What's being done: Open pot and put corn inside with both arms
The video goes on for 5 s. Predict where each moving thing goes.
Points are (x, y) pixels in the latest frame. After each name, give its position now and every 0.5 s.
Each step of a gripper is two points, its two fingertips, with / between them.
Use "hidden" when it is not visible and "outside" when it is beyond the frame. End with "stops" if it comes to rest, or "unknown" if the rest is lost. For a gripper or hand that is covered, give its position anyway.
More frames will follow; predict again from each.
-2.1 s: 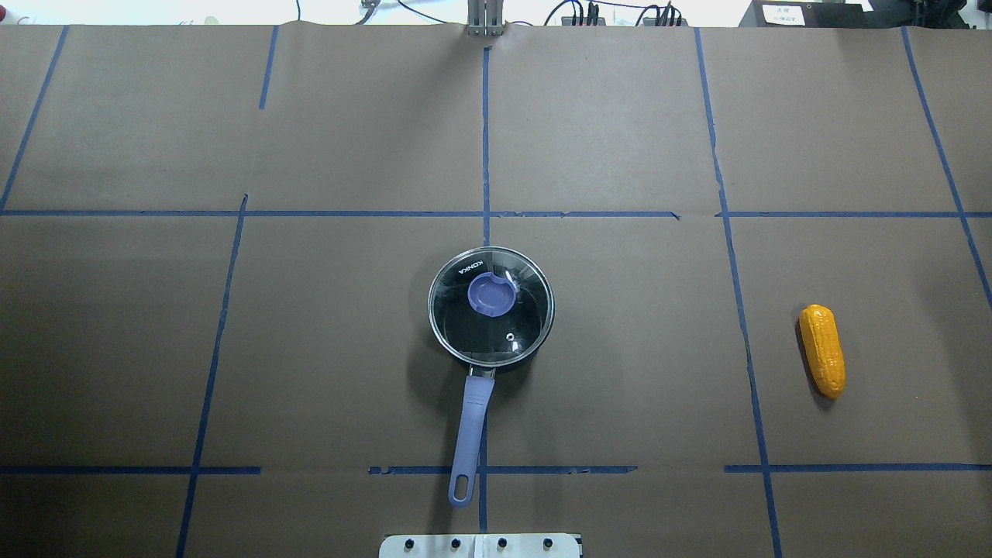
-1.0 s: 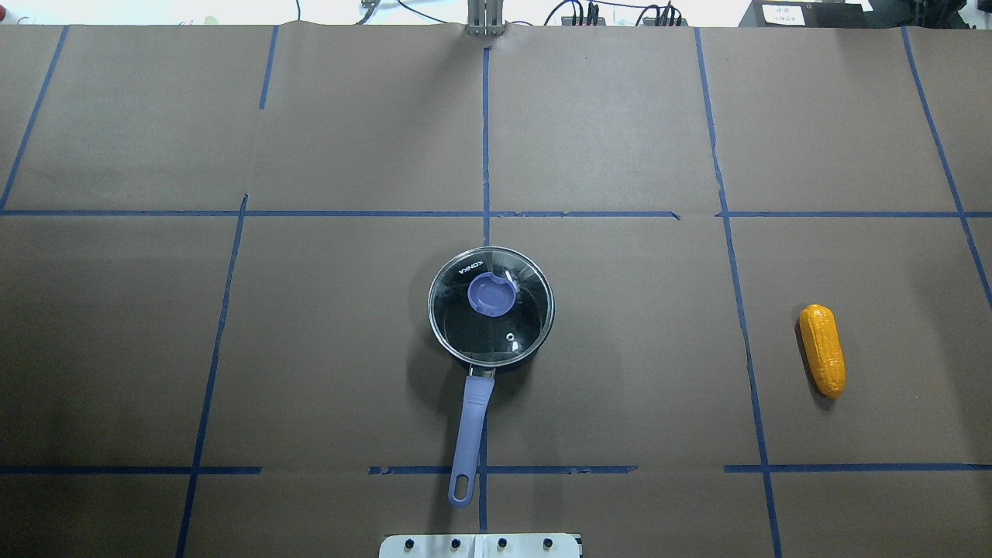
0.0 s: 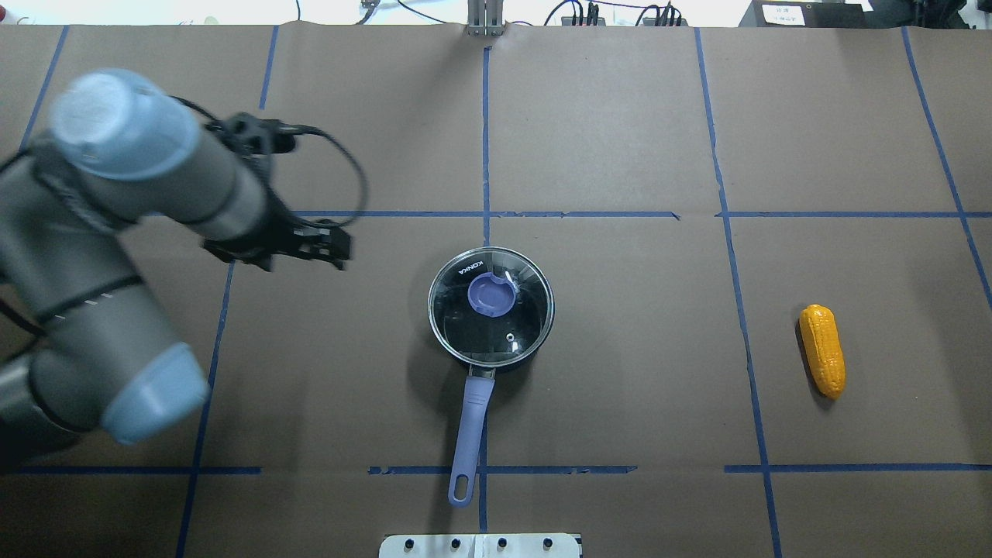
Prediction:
glass lid with blue knob: (491, 307) (491, 307) (491, 307) (491, 307) (491, 307) (491, 307) (482, 304) (395, 296) (319, 304) (277, 315) (293, 333)
robot's left gripper: (271, 263)/(336, 262) (411, 289)/(480, 280) (467, 278)/(532, 270) (458, 283)/(521, 276) (458, 301)/(521, 295) (467, 307)/(519, 303) (475, 302)/(520, 299) (359, 293)/(406, 295) (252, 300)/(293, 309) (264, 320)/(302, 326) (274, 331)/(316, 338)

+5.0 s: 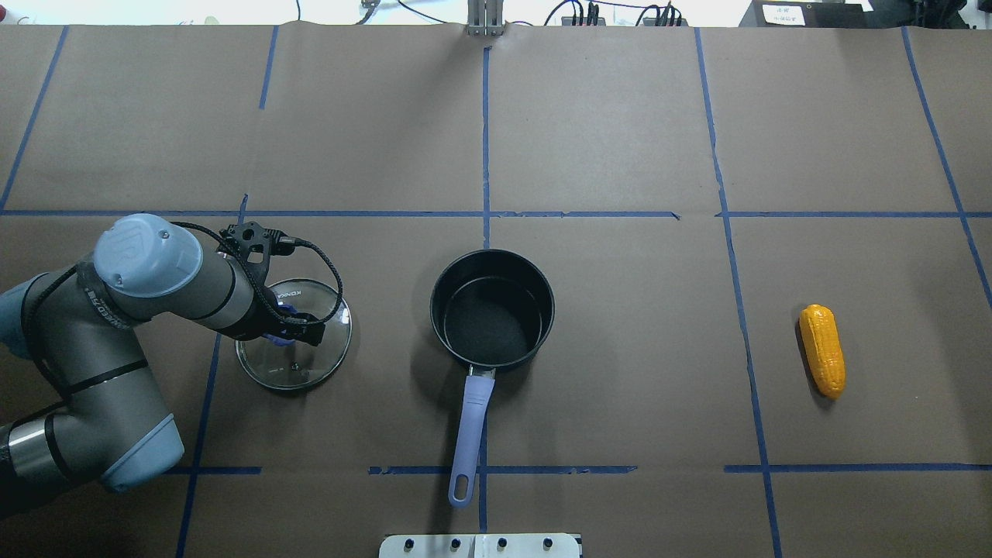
yellow corn cob: (821, 350) (821, 350) (821, 350) (821, 350) (821, 350) (821, 350) (821, 350) (801, 343) (738, 320) (648, 300) (536, 300)
robot's left gripper: (274, 331)/(316, 338) (223, 289)/(278, 303) (11, 207)/(64, 233) outside outside stops
robot's right gripper: outside outside outside outside (949, 264)/outside (826, 305)/(879, 303) (802, 346)/(854, 339) (804, 351)/(836, 346) (775, 338)/(797, 335) (609, 297)/(634, 295) (480, 298)/(506, 298)

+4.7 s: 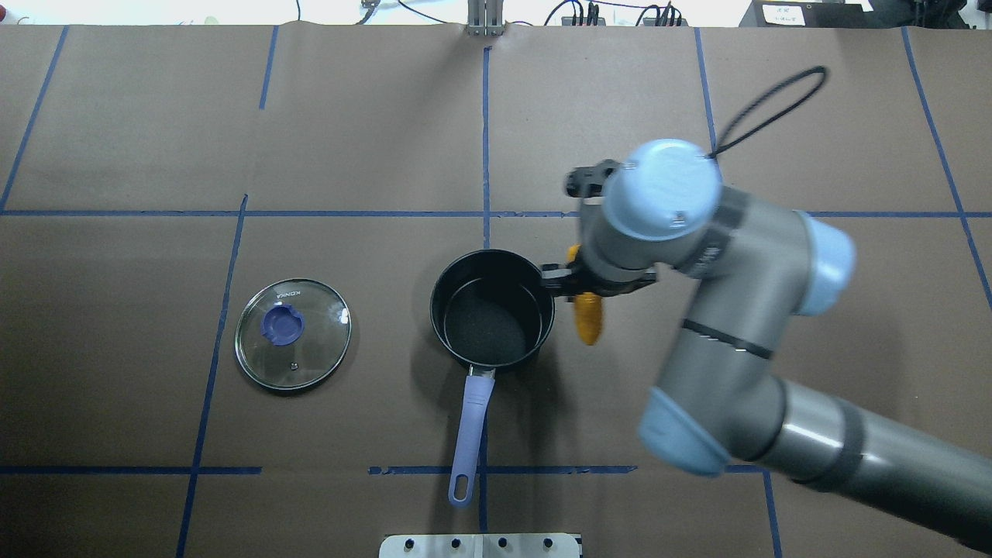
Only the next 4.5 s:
yellow corn cob: (586, 295) (494, 304) (487, 309) stops
robot's right gripper: (534, 294)/(559, 293) (471, 302)/(496, 303) (462, 306)/(522, 307) (556, 223)/(617, 221) (798, 161)/(853, 145) outside outside outside stops

